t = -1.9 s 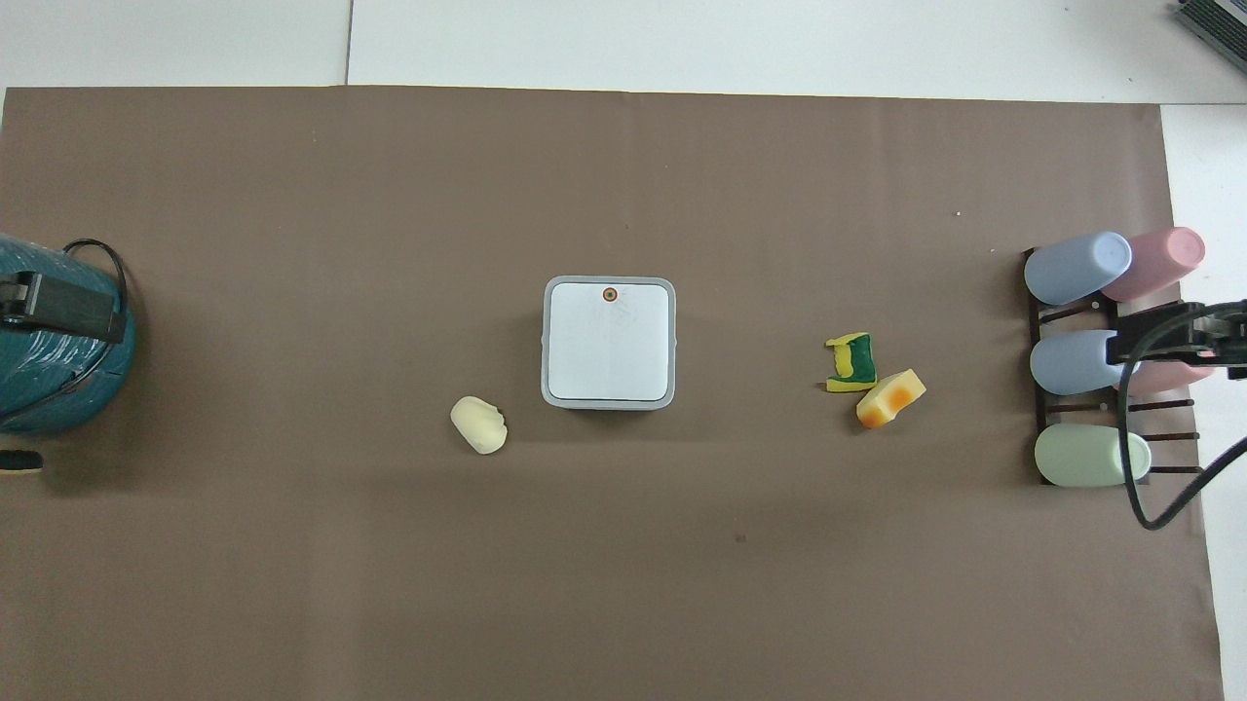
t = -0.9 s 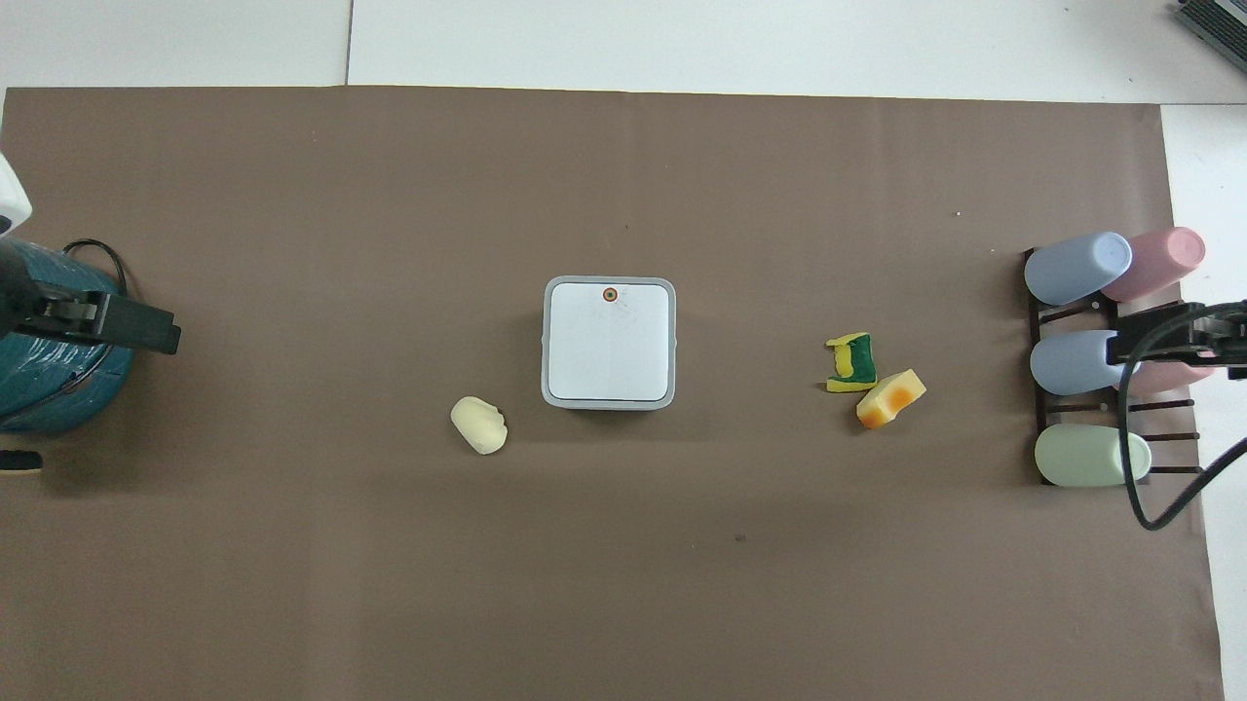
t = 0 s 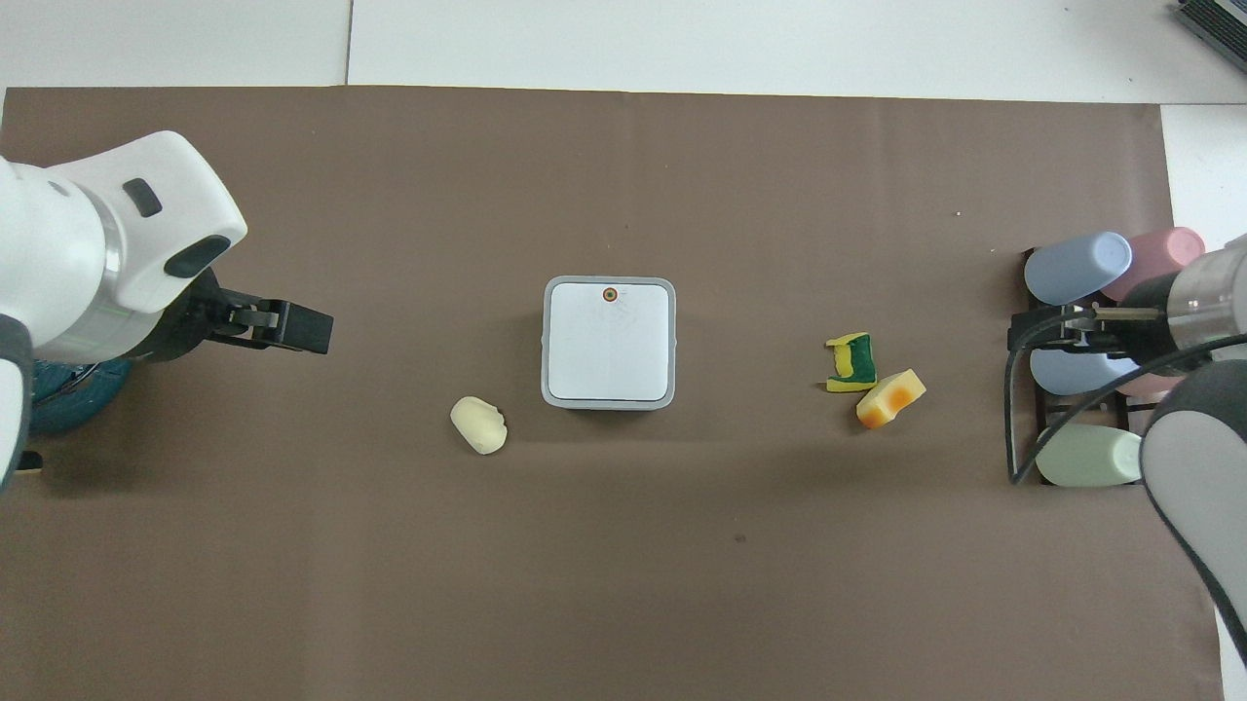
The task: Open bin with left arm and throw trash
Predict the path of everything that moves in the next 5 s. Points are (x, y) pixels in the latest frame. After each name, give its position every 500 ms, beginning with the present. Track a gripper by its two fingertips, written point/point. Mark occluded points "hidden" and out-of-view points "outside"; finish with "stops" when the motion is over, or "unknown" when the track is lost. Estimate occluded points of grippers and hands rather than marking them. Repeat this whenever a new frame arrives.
white bin lid: (608, 343) (608, 343) (608, 343) (608, 343) (608, 343) (608, 343) (608, 343) (608, 343) (608, 358) (608, 374) (608, 382)
yellow-orange food scrap: (890, 397) (890, 397) (890, 397) (890, 397) (890, 397) (889, 402) (909, 366) (933, 329) (888, 290) (734, 287) (628, 307)
robot's left gripper: (310, 335)/(201, 321) (434, 315)/(335, 306) (568, 276)/(540, 275) (584, 267)/(583, 267) (612, 290)/(611, 290) (614, 297)/(612, 297) (614, 300)/(613, 300) (613, 314)/(612, 313) (577, 361)/(575, 361) (529, 425)/(518, 423) (508, 410)/(475, 408)
robot's right gripper: (1114, 346)/(1021, 338) (984, 324)/(905, 327) (946, 368)/(875, 363) (940, 392)/(873, 381) (927, 395)/(873, 385) (900, 391)/(894, 390) (919, 357)/(912, 355) (947, 309)/(940, 307) (902, 276)/(895, 273) (747, 250)/(741, 246) (642, 296)/(636, 292)

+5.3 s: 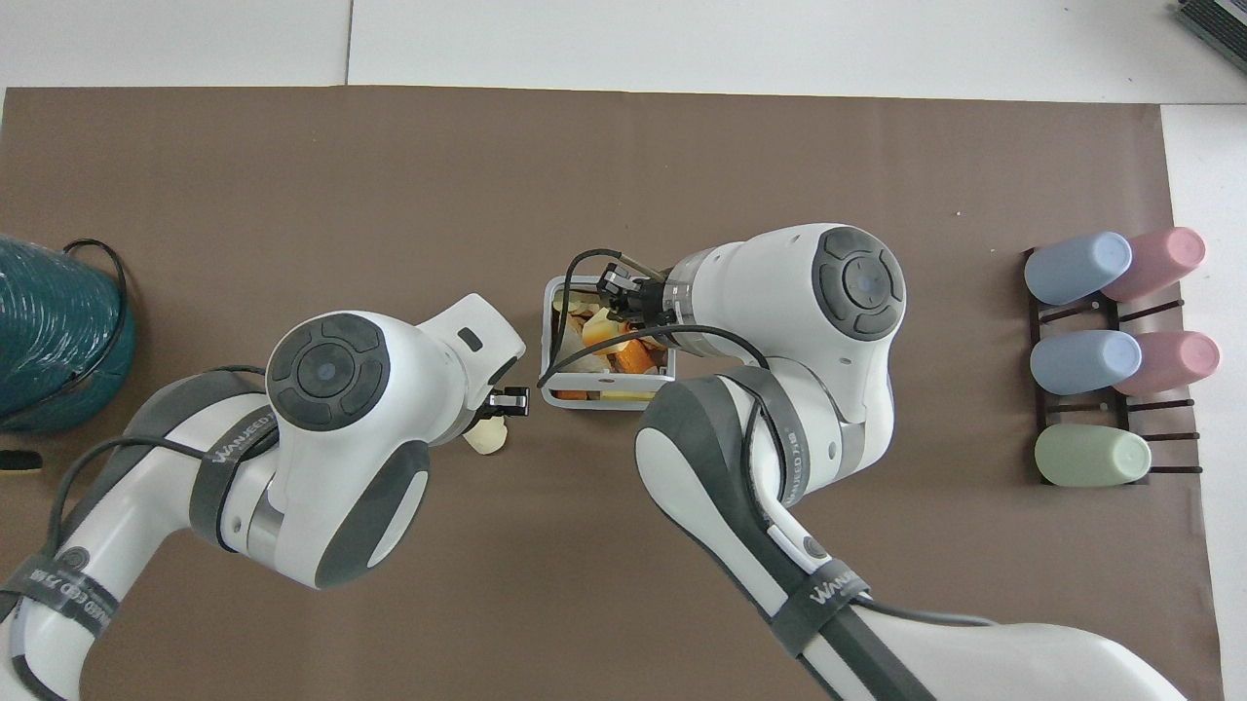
cream-colored food scrap: (477, 425) (477, 425) (477, 425) (479, 423) (485, 369) (492, 313) (543, 314) (580, 335) (578, 348) stops
yellow-green sponge piece: hidden hidden (844, 356) (844, 356) (844, 356) (844, 356) (848, 358) (860, 350) (818, 306) (701, 310) (613, 333)
robot's left gripper: (500, 400)/(462, 399) (482, 382)/(437, 384) (484, 399)/(442, 401) (475, 411)/(464, 411) (478, 350)/(472, 350) (489, 274)/(482, 275) (565, 301)/(558, 301) (603, 306)/(550, 309) (533, 264)/(452, 269) (347, 279)/(260, 275) (192, 268)/(87, 255)
robot's right gripper: (626, 317)/(618, 311) (659, 321)/(599, 281) (810, 258)/(739, 230) (903, 311)/(834, 302) (893, 346)/(828, 341) (874, 360)/(832, 357) (857, 359)/(854, 359) (880, 323)/(876, 322) (785, 295)/(783, 293) (645, 302)/(642, 300) (614, 335)/(608, 329)

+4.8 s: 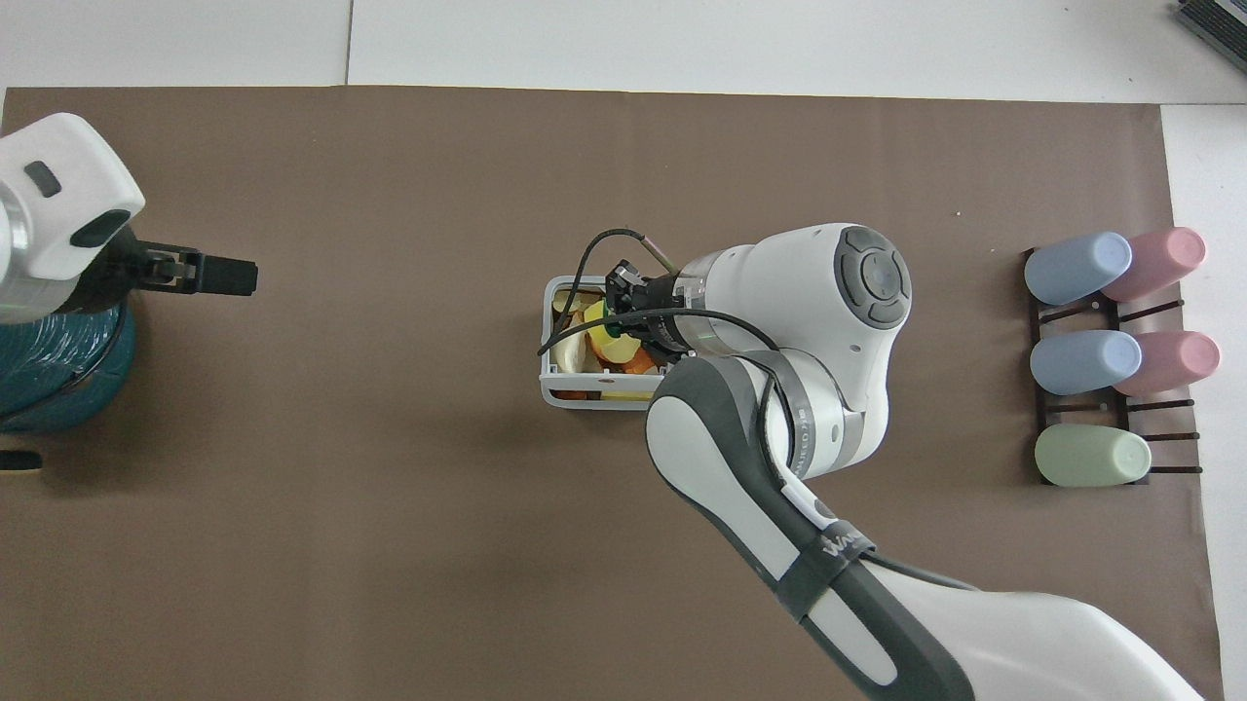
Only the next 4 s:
yellow-green sponge piece: (610, 325) (620, 349) stops
robot's left gripper: (244, 274)/(145, 262) (118, 270)/(6, 259) (124, 305)/(14, 293) (134, 315)/(25, 303) stops
robot's right gripper: (616, 322)/(614, 320) (627, 354)/(595, 319) (680, 323)/(622, 272) (836, 252)/(762, 221) (1063, 265)/(974, 247) (1209, 326)/(1105, 309) (1241, 341)/(1132, 326) stops

